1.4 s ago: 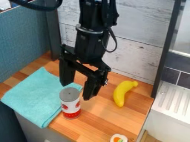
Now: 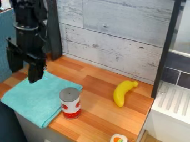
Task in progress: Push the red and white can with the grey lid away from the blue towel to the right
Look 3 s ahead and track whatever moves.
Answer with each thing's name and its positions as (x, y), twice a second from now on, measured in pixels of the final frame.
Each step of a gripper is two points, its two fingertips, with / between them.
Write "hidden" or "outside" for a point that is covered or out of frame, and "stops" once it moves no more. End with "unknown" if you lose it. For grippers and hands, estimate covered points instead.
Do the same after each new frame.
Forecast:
red and white can with grey lid: (70, 103) (70, 103) (70, 103) (74, 106) (96, 114) (101, 117) (107, 119)
black robot gripper: (16, 71)/(34, 81) (24, 76)/(40, 85) (31, 81)/(47, 90) (45, 86)/(60, 96) (69, 93)/(85, 103) (56, 90)/(74, 100) (42, 87)/(63, 97)

